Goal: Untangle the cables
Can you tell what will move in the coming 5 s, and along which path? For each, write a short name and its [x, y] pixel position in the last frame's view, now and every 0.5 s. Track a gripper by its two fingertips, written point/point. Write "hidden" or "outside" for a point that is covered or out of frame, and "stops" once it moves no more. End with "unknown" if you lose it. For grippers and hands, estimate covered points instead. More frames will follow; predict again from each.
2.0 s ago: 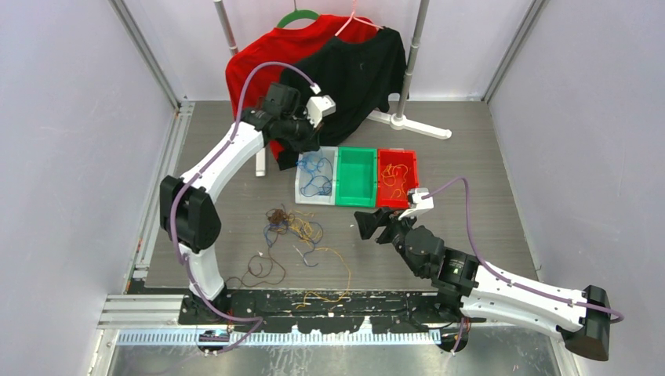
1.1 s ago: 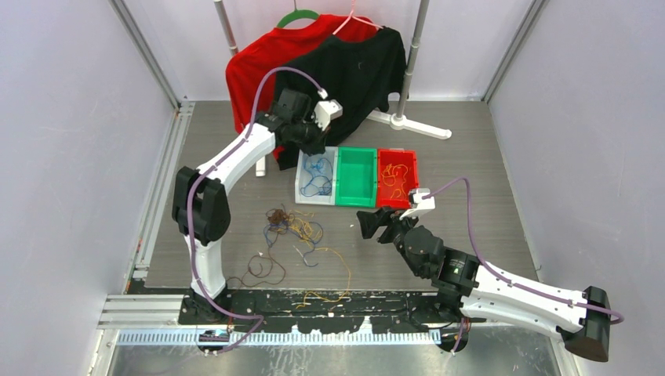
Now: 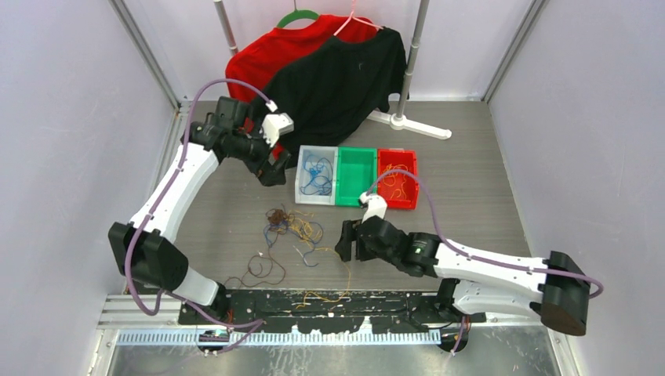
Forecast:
long yellow cable: [324, 265] [324, 265] [313, 259] [293, 249] [279, 246] [274, 227] [272, 208] [273, 205] [269, 200] [259, 180] [256, 178]
blue cable: [294, 235] [294, 235] [291, 235] [287, 235] [285, 237] [283, 225] [282, 216] [282, 222] [278, 220] [275, 223] [278, 227]
short yellow cable: [302, 231] [302, 231] [300, 233] [297, 236] [295, 239] [293, 228] [292, 219] [293, 223] [291, 220] [290, 224] [292, 231]
robot's left gripper: [270, 160]/[286, 181] [267, 163]/[283, 186] [269, 165]/[282, 192] [275, 186]/[281, 219] [283, 192]/[289, 221] [292, 194]/[292, 194] [291, 176]/[291, 177] [292, 180]/[292, 181] [293, 171]/[293, 172] [289, 151]/[289, 151] [261, 87]/[262, 88]
robot's right gripper: [337, 248]/[358, 243] [335, 278]/[348, 276] [330, 242]/[331, 242] [303, 218]/[304, 218] [282, 211]/[283, 211] [274, 211]/[281, 203] [315, 184]/[338, 171] [288, 195]/[306, 174] [265, 187]/[272, 178] [274, 202]/[280, 198] [279, 218]/[289, 213]

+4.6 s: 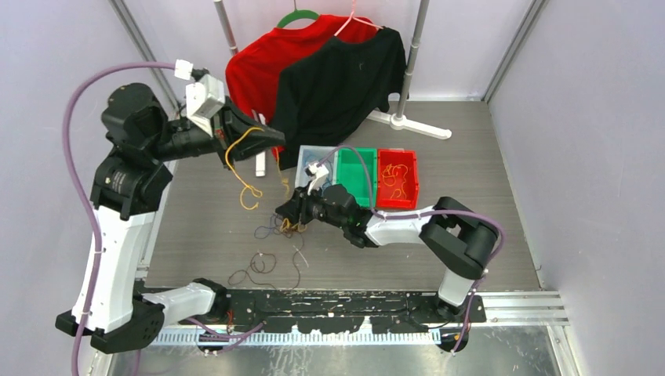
long yellow cable: [258, 173] [255, 180] [252, 187] [247, 195] [243, 197] [243, 195] [297, 213] [351, 197] [389, 174] [403, 168] [399, 172]
short yellow cable: [292, 227] [292, 233] [292, 238] [292, 242] stops
robot's left gripper: [285, 137]/[285, 138] [248, 68]/[249, 69] [263, 117]/[263, 118] [276, 156]/[277, 157] [277, 165]/[277, 166] [282, 167]/[282, 168] [279, 160]/[287, 192] [275, 173]/[285, 209] [268, 175]/[281, 209] stops
robot's right gripper: [277, 209]/[285, 204] [277, 222]/[289, 217] [275, 212]/[296, 196] [293, 215]/[309, 193] [282, 217]/[292, 199] [273, 206]/[274, 205] [305, 183]/[306, 183] [390, 148]/[390, 148] [439, 132]/[439, 132] [459, 115]/[460, 115] [434, 130]/[435, 130]

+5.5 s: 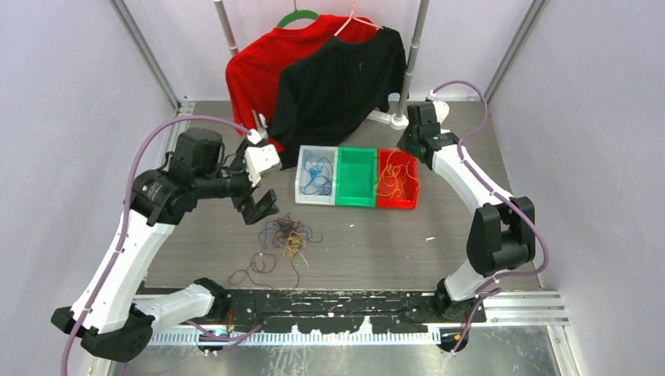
long yellow cable: [398, 176] [382, 180] [371, 177] [379, 179] [387, 181] [378, 176] [374, 184] [376, 187] [384, 186] [395, 183] [396, 185]
robot's right gripper: [405, 145]/[405, 145] [376, 154]/[377, 154] [359, 150]/[359, 150] [374, 155]/[374, 155] [400, 156]/[400, 156] [393, 158]/[409, 164] [373, 150]/[394, 153] [348, 187]/[361, 185] [355, 189]/[356, 189] [392, 160]/[392, 160] [401, 172]/[401, 172]

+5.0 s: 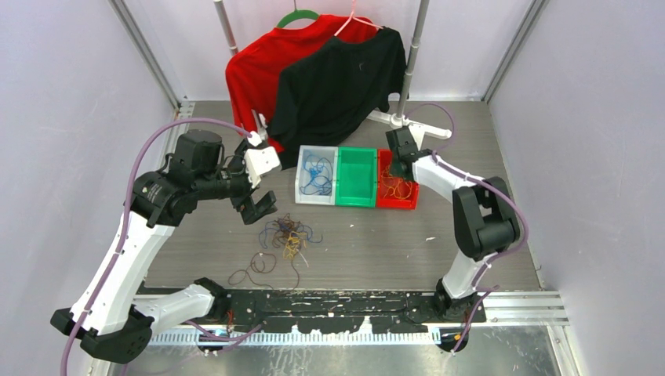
robot's left gripper: [264, 173]/[278, 208] [265, 173]/[279, 207] [265, 173]/[279, 207] [264, 175]/[277, 209] [263, 175]/[277, 209] [263, 174]/[277, 208] [263, 175]/[277, 208] [262, 174]/[276, 207] [243, 172]/[262, 199] [248, 206]/[260, 228] [254, 226]/[264, 243]
robot's right gripper: [401, 172]/[401, 172] [390, 171]/[398, 173] [384, 154]/[404, 158] [393, 132]/[409, 138] [396, 144]/[396, 144] [394, 155]/[395, 155] [393, 169]/[394, 169] [390, 158]/[403, 161] [369, 156]/[390, 158] [301, 229]/[315, 223] [299, 229]/[311, 224]

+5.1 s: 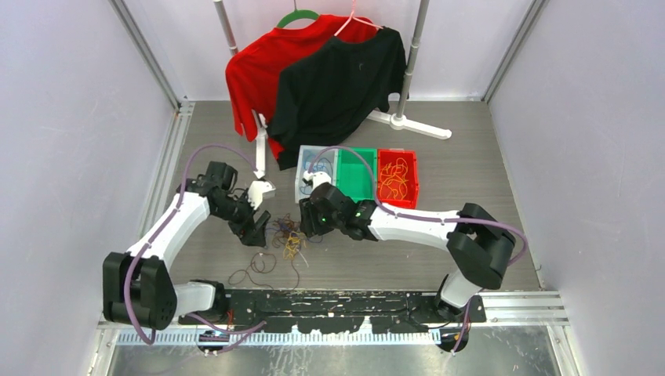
blue cable: [288, 232] [288, 232] [279, 218] [277, 218] [275, 217] [275, 206] [279, 200] [273, 177] [251, 139] [218, 108] [188, 88]
robot's left gripper: [255, 228]/[265, 243] [261, 233]/[262, 235] [258, 195]/[259, 196] [263, 191]/[263, 192] [263, 186]/[264, 187] [265, 172]/[266, 172] [270, 159]/[270, 160] [255, 108]/[255, 109] [213, 26]/[215, 27] outside outside
robot's right gripper: [302, 228]/[313, 223] [318, 213]/[326, 211] [303, 207]/[319, 200] [271, 202]/[285, 188] [265, 203]/[277, 189] [270, 214]/[281, 199] [254, 201]/[261, 192] [265, 214]/[272, 208] [273, 224]/[283, 217] [273, 228]/[284, 222] [276, 233]/[289, 226]

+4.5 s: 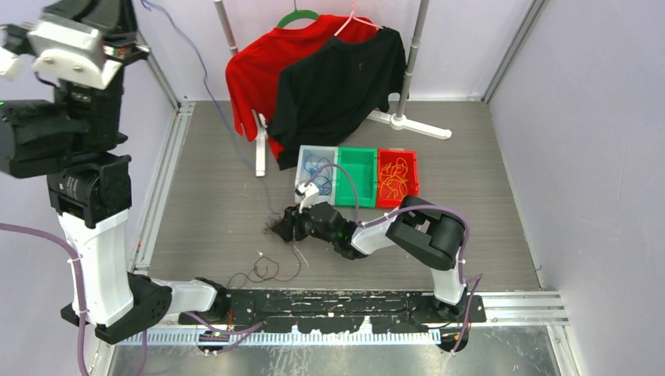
blue cable: [217, 108] [187, 87] [217, 97] [254, 113] [284, 112] [304, 116] [310, 129] [312, 144] [315, 155] [318, 165] [317, 177]
robot's left gripper: outside outside [158, 2]/[160, 2] [226, 46]/[227, 47] [265, 46]/[266, 46] [290, 42]/[291, 42] [300, 49]/[300, 49] [301, 63]/[301, 63] [315, 96]/[315, 97] [318, 126]/[318, 127] [317, 155]/[317, 155]
robot's right gripper: [273, 228]/[284, 222] [276, 233]/[289, 226] [271, 218]/[287, 200] [265, 195]/[283, 175] [275, 187]/[294, 171] [294, 173]/[314, 162] [307, 165]/[326, 158] [322, 168]/[340, 165] [338, 173]/[357, 171] [350, 175]/[371, 173] [361, 175]/[383, 177]

